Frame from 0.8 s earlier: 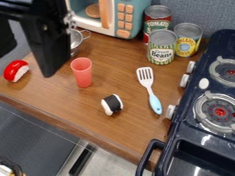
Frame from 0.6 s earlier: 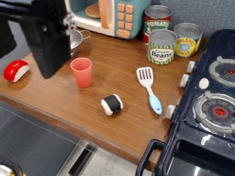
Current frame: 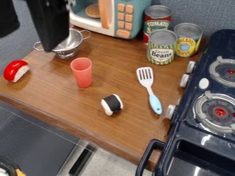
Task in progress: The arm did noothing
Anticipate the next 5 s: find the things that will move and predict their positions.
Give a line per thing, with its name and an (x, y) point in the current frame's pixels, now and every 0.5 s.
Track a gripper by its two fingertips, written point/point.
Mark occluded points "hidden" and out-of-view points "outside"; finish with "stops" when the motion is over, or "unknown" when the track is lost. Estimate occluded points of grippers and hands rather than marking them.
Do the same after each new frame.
black robot gripper: (3, 36)/(51, 49) (25, 33)/(64, 46) (43, 52)/(76, 66) (63, 71)/(90, 84) (80, 76)/(105, 89) (84, 81)/(107, 93) (85, 80)/(107, 93) (86, 78)/(106, 93) (87, 76)/(105, 92) (79, 81)/(101, 94) (70, 86)/(96, 96)

